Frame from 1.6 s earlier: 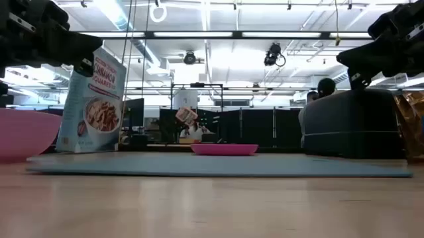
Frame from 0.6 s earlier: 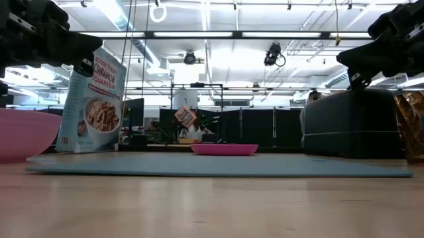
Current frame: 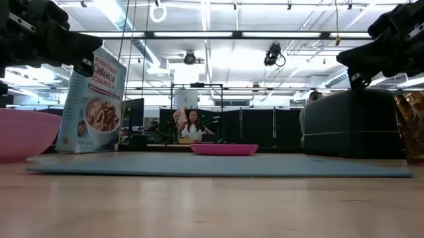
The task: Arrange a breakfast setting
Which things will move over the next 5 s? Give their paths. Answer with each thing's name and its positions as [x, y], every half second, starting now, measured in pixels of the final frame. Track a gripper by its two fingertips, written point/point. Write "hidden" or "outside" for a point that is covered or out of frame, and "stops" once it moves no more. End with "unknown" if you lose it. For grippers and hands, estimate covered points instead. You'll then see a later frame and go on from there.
light pink bowl: [12, 135] [12, 135] [12, 135] [12, 135] [12, 135] [12, 135] [14, 135] [36, 133] [98, 130] [159, 126] [209, 124]
robot's left gripper: [101, 43]/[101, 42] [98, 20]/[97, 20] outside outside outside [11, 100]/[5, 89] [11, 129]/[4, 129] [11, 120]/[10, 120] [152, 57]/[151, 57] [195, 119]/[194, 119] [196, 117]/[194, 117]
robot's right gripper: [338, 59]/[336, 60] [338, 59]/[336, 60] [338, 59]/[336, 60] [337, 52]/[335, 53] [341, 4]/[338, 6] outside outside outside [286, 6]/[285, 9] [289, 51]/[287, 54] [286, 57]/[285, 59]

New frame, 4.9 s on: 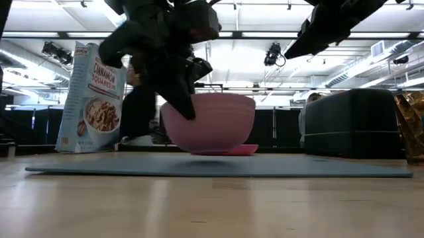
light pink bowl: [208, 123] [211, 128] [213, 133] [214, 134] [214, 134] [214, 134] [214, 134] [214, 134] [214, 134] [228, 135] [234, 136]
bright pink plate: [224, 149] [224, 149] [224, 149] [224, 149] [224, 149] [226, 147] [229, 144] [189, 90] [109, 59] [109, 99] [122, 132]
robot's left gripper: [195, 117]/[193, 117] [196, 130]/[194, 130] [198, 102]/[187, 101] [177, 19]/[164, 9] [153, 43]/[142, 35] [153, 48]/[144, 40] [153, 42]/[145, 32] outside outside outside outside
robot's right gripper: [286, 57]/[285, 59] [286, 57]/[284, 59] [281, 50]/[279, 53] [260, 54]/[260, 57] [235, 104]/[234, 103] [230, 155]/[230, 153] [229, 142]/[229, 142] [202, 60]/[202, 59] outside [133, 106]/[132, 106] [143, 123]/[142, 123]

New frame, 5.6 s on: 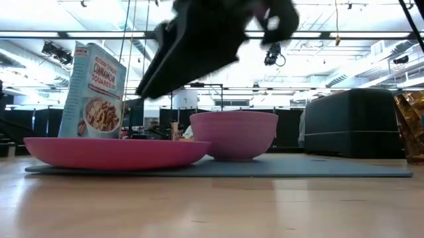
blue cinnamon cereal box: [93, 99] [93, 99] [93, 99] [93, 99] [93, 99] [93, 99] [103, 87] [128, 58] [152, 28] [182, 2] [190, 0]
robot's left gripper: outside outside [94, 28]/[98, 21] [61, 54]/[79, 52] [66, 73]/[85, 76] [72, 77]/[92, 80] [90, 75]/[106, 75] [102, 68]/[103, 68] [137, 1]/[137, 1] outside outside
robot's right gripper: [150, 90]/[142, 91] [218, 17]/[213, 22] [246, 50]/[243, 50] [243, 65]/[242, 64] [244, 64]/[242, 62] [245, 63]/[243, 62] [276, 47]/[268, 48] [282, 64]/[276, 65] [239, 18]/[239, 25] [226, 20]/[228, 36] outside

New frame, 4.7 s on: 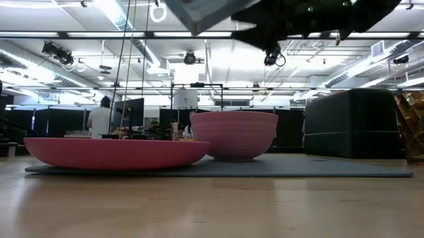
blue cinnamon cereal box: [185, 0] [193, 0] [203, 0] [210, 0] [234, 0] [263, 6] [285, 17] [308, 28] [308, 48] [294, 48] [287, 47]
robot's left gripper: outside outside outside outside outside outside [151, 6]/outside [176, 37]/[176, 25] [183, 69]/[186, 59] stops
robot's right gripper: [230, 15]/[230, 32] outside outside outside outside outside outside/[342, 1] [360, 7]/[351, 16] [350, 20]/[340, 25] [340, 19]/[329, 20] [333, 16]/[321, 16]

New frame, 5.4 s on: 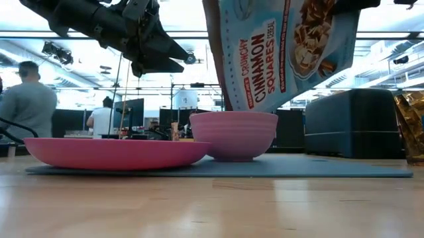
blue cinnamon cereal box: [282, 46] [272, 48] [280, 43] [277, 44] [274, 45] [270, 47] [264, 48] [260, 44] [261, 44] [267, 43] [277, 38]
robot's left gripper: [184, 69]/[188, 56] [184, 69]/[188, 57] [183, 69]/[188, 56] [183, 69]/[188, 56] [183, 69]/[187, 56] [178, 56]/[181, 42] [175, 57]/[178, 42] stops
robot's right gripper: [332, 12]/[319, 10] [323, 11]/[311, 9] [329, 7]/[317, 6] [328, 10]/[316, 9] [327, 7]/[315, 7] [318, 6]/[307, 6] [305, 2]/[294, 4] outside outside/[295, 0] [312, 3]/[301, 5] outside

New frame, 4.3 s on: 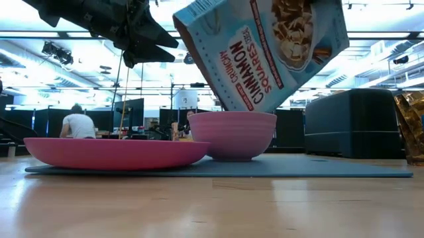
blue cinnamon cereal box: [263, 45] [273, 40] [284, 36] [282, 38] [285, 30] [295, 37] [304, 21] [316, 3] [313, 0] [293, 0] [275, 0]
robot's left gripper: [175, 59]/[177, 45] [175, 59]/[177, 45] [174, 59]/[177, 45] [175, 59]/[178, 44] [167, 10]/outside [165, 9]/outside [146, 19]/outside [187, 6]/outside outside outside outside
robot's right gripper: [308, 2]/[298, 4] outside/[305, 0] outside outside outside [338, 13]/[329, 19] [349, 6]/[340, 13] outside outside outside outside

